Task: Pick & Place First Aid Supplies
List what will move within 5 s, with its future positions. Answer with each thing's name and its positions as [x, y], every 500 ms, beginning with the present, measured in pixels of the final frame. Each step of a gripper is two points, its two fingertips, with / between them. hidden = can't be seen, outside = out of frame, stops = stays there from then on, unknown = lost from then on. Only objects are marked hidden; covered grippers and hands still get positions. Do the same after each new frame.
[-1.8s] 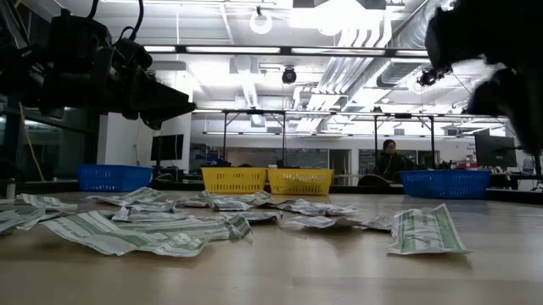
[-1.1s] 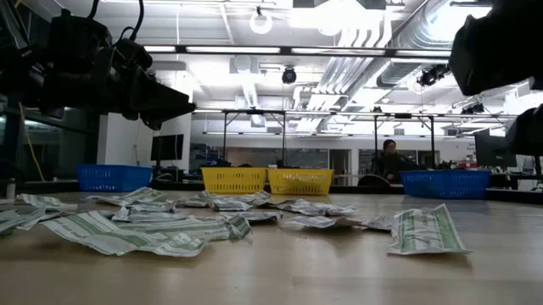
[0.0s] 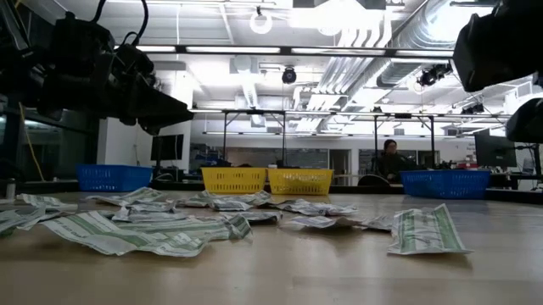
green-striped gauze packet: hidden hidden hidden hidden hidden hidden hidden [385, 160] [348, 141] [315, 140] [302, 156]
robot's left gripper: [193, 114]/[187, 106] [191, 123]/[184, 116] [187, 132]/[181, 125] [187, 134]/[181, 127] [187, 134]/[181, 127] [187, 134]/[181, 127] [185, 140]/[179, 134] [176, 129]/[170, 122] [174, 87]/[166, 77] [168, 75]/[157, 63] [164, 69]/[153, 56]
robot's right gripper: outside outside outside outside outside outside [521, 177]/[521, 177] [416, 137]/[416, 137] [350, 115]/[350, 115] [321, 116]/[321, 116] [307, 145]/[307, 145]

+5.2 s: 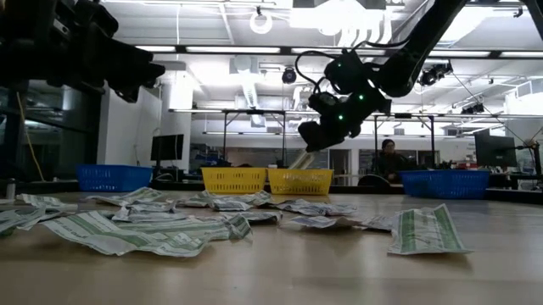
green-striped gauze packet: [300, 164] [299, 178] [299, 184] stops
robot's left gripper: [164, 67]/[152, 55] [162, 75]/[151, 64] [136, 137]/[123, 129] [126, 148]/[113, 142] [133, 143]/[122, 137] [143, 101]/[134, 92] [142, 83]/[132, 73] stops
robot's right gripper: [307, 151]/[307, 151] [306, 153]/[308, 153] [308, 129]/[316, 131] [328, 83]/[333, 86] [347, 70]/[351, 74] [366, 58]/[368, 65] [414, 101]/[407, 111] [435, 154]/[438, 170] [444, 148]/[451, 166] [445, 177]/[457, 196] [432, 202]/[445, 217]

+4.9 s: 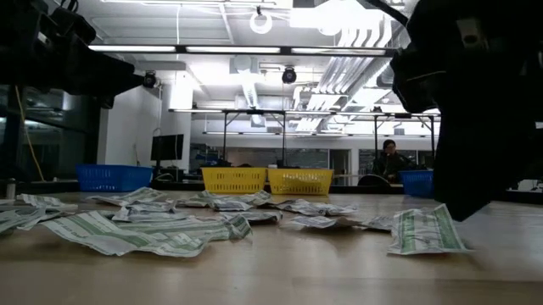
green-striped gauze packet: [426, 231] [426, 231] [421, 234] [415, 238] [407, 240] [405, 240] [405, 240] [400, 243] [408, 245] [412, 247] [412, 247]
crumpled white packet: [323, 222] [323, 222] [319, 221] [314, 219] stops
robot's right gripper: [440, 202]/[452, 218] [429, 201]/[443, 217] [430, 215]/[444, 232] [425, 213]/[438, 230] [415, 202]/[428, 222] [399, 196]/[412, 217] [401, 206]/[414, 227] [404, 210]/[412, 224] [414, 219]/[415, 219] [400, 208]/[406, 220] [389, 198]/[399, 218]

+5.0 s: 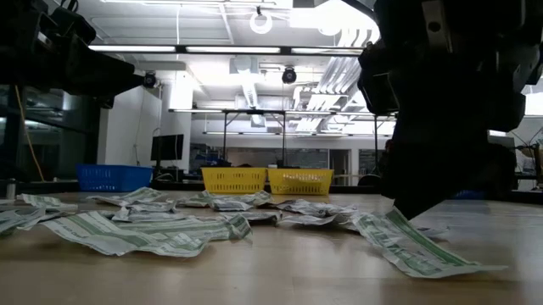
green-striped gauze packet: [412, 247] [411, 247] [414, 241] [419, 233] [335, 148] [303, 135] [300, 138] [304, 142] [296, 155] [300, 165] [301, 177]
robot's right gripper: [389, 198]/[399, 218] [377, 204]/[387, 222] [385, 214]/[388, 219] [386, 185]/[386, 185] [335, 97]/[335, 97] [303, 114]/[303, 114] [307, 115]/[307, 115] [315, 129]/[315, 129] [306, 142]/[306, 142] [300, 146]/[306, 148] [289, 137]/[302, 143]

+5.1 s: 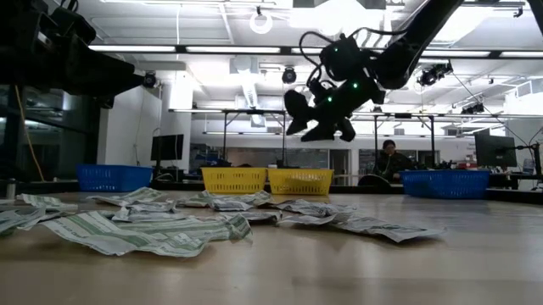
robot's right gripper: [287, 134]/[300, 140] [307, 126]/[318, 128] [386, 125]/[390, 130] [498, 114]/[488, 135] outside outside outside outside outside outside outside

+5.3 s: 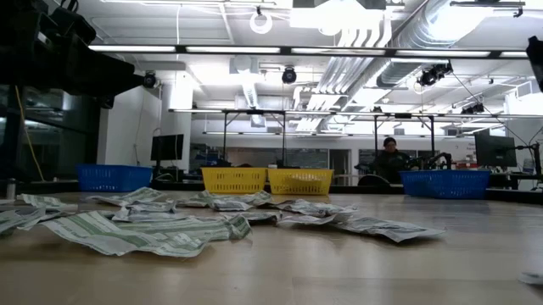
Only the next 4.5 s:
green-striped gauze packet: [538, 278] [538, 261] [485, 217] [404, 177] [329, 142] [303, 135] [309, 144] [305, 149] [300, 165] [301, 171]
robot's right gripper: outside outside outside [419, 89]/[419, 89] [330, 107]/[330, 107] [308, 122]/[308, 122] [322, 136]/[322, 136] [315, 144]/[315, 144] [309, 159]/[309, 159] [306, 159]/[310, 160]

